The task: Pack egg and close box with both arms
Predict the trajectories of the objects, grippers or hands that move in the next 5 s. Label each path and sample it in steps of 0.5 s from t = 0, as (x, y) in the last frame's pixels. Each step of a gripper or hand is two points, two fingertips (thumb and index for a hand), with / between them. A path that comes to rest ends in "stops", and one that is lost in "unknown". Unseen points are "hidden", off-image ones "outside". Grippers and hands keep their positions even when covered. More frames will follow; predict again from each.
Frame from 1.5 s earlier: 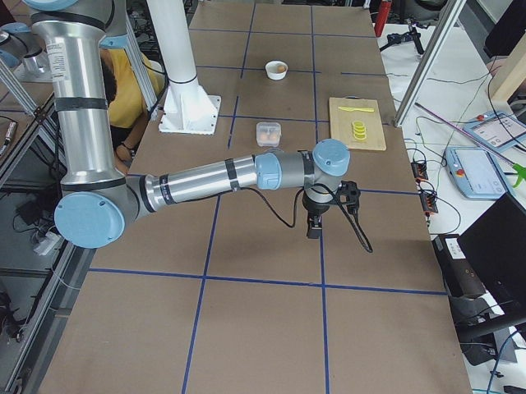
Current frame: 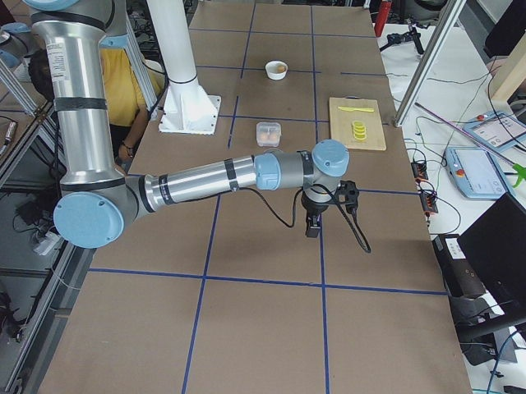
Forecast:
hand on the left: outside outside (125, 158)/(122, 164) (119, 162)/(117, 167) (114, 165)/(112, 170) outside outside outside outside outside outside
robot's left gripper: outside outside outside/(308, 5) (297, 28)/(293, 36) (290, 43)/(284, 53) (285, 53)/(277, 61) (280, 60)/(271, 68) (280, 62)/(272, 69) stops
robot's right gripper: (307, 207)/(308, 233) (307, 208)/(308, 234) (304, 210)/(305, 236) (302, 212)/(302, 238) stops

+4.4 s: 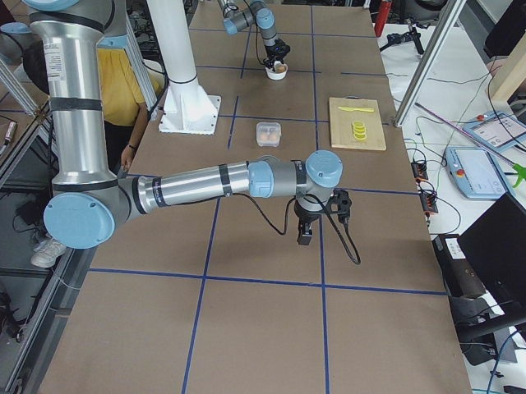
brown egg: (280, 69) (280, 69) (280, 69) (280, 69) (282, 67) (285, 63) (287, 65) (285, 86) (283, 104) (280, 110) (278, 117)
robot's left gripper: (280, 65)/(272, 71) (280, 66)/(272, 72) (280, 66)/(272, 73) (280, 68)/(273, 74) (280, 68)/(275, 73) (286, 62)/(280, 67) (288, 60)/(282, 66) (286, 82)/(281, 87) (282, 103)/(277, 107) (278, 115)/(273, 118) (276, 117)/(271, 121)

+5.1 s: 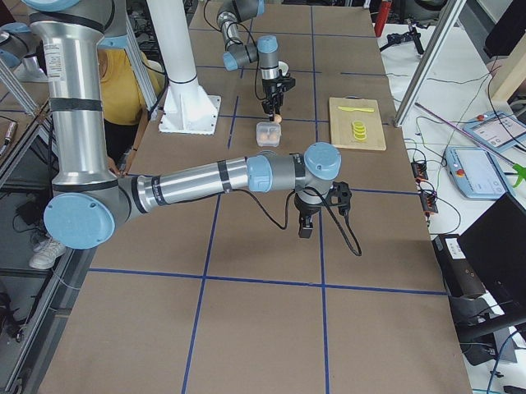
brown egg: (277, 118) (276, 121) (274, 125) (272, 129) stops
robot's left gripper: (276, 118)/(271, 121) (275, 119)/(270, 122) (271, 122)/(266, 126) (271, 123)/(265, 127) (275, 119)/(264, 125) (292, 100)/(282, 106) (313, 74)/(302, 80) (319, 62)/(308, 69) (319, 61)/(308, 67) (321, 58)/(311, 65) (323, 47)/(312, 54)
robot's right gripper: (301, 207)/(302, 233) (301, 207)/(302, 233) (301, 206)/(302, 232) (302, 205)/(302, 231) (302, 205)/(303, 231) (299, 199)/(301, 225) (286, 164)/(288, 185) (271, 150)/(270, 167) (265, 128)/(263, 144) (269, 107)/(266, 123) (283, 115)/(279, 132)

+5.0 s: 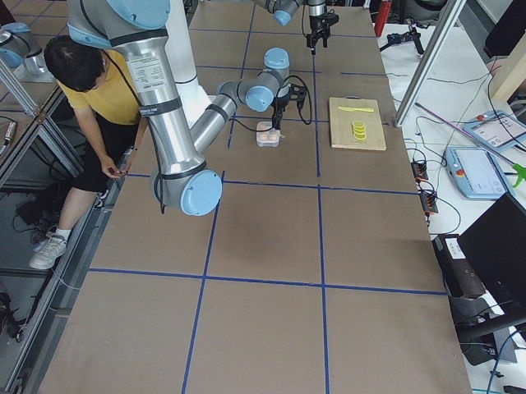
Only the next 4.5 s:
robot's left gripper: (323, 49)/(312, 55) (317, 22)/(309, 29) outside/(310, 6) outside/(310, 3) stops
robot's right gripper: (282, 113)/(277, 129) (308, 162)/(308, 183) (319, 216)/(324, 242) (324, 213)/(332, 239) (324, 201)/(331, 228) (320, 204)/(328, 230) (319, 204)/(327, 229) (316, 205)/(323, 231) stops

